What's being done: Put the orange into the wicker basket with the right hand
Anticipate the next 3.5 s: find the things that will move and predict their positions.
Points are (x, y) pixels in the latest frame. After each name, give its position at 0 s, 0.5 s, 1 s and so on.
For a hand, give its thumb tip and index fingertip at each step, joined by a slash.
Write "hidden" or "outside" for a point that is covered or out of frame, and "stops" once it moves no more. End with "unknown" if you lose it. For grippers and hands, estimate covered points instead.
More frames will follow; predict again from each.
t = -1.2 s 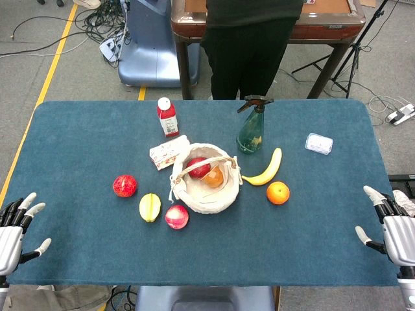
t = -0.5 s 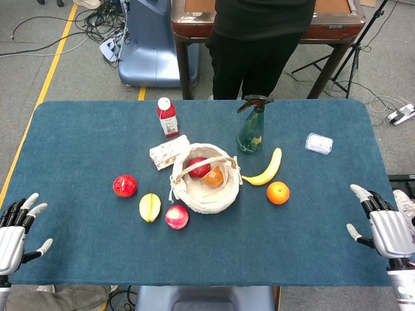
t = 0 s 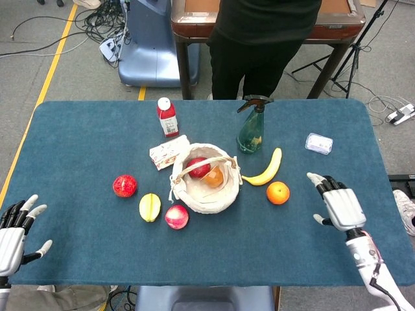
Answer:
orange: (278, 193) (278, 193) (277, 194) (265, 195) (237, 195) (217, 197) (210, 196) (208, 196)
right hand: (314, 216)/(308, 174) (292, 207)/(283, 170) (280, 205)/(271, 181) (270, 207)/(261, 182) (242, 207)/(233, 180) (232, 204)/(222, 171) (267, 206)/(259, 171) (333, 212)/(334, 176)

